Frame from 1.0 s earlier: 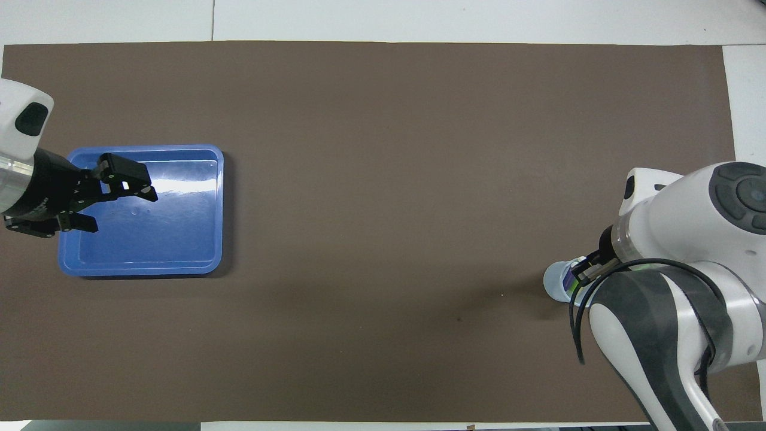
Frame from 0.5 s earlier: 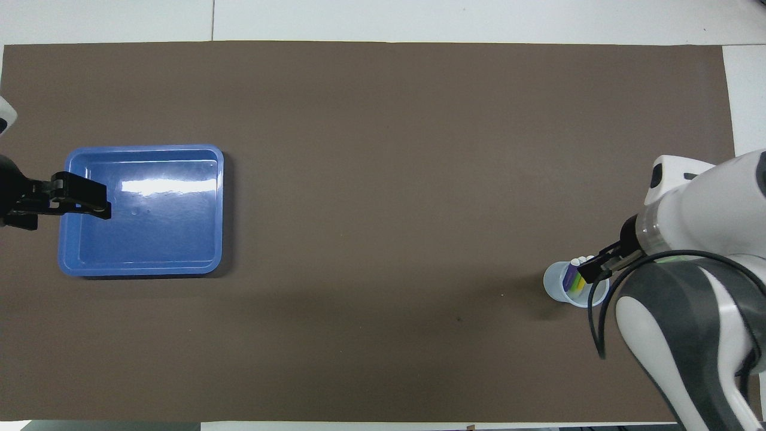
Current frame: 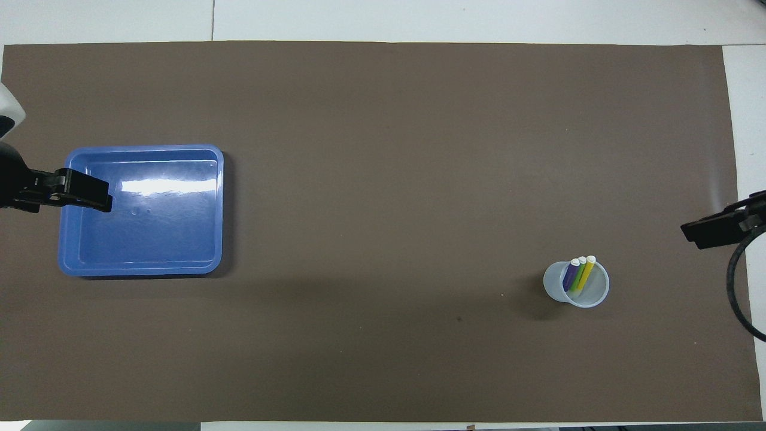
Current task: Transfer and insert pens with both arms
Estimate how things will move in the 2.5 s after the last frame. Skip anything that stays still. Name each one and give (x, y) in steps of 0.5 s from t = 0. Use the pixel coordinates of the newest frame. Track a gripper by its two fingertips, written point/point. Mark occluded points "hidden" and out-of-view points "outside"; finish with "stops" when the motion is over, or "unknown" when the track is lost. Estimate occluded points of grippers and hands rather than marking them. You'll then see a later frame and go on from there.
robot's left gripper: (104, 204)/(35, 206) (112, 200)/(47, 202) (116, 194)/(51, 196) stops
robot's right gripper: (762, 199)/(695, 228) outside/(706, 212) outside/(712, 217) outside/(711, 216) outside/(715, 214) outside/(718, 213)

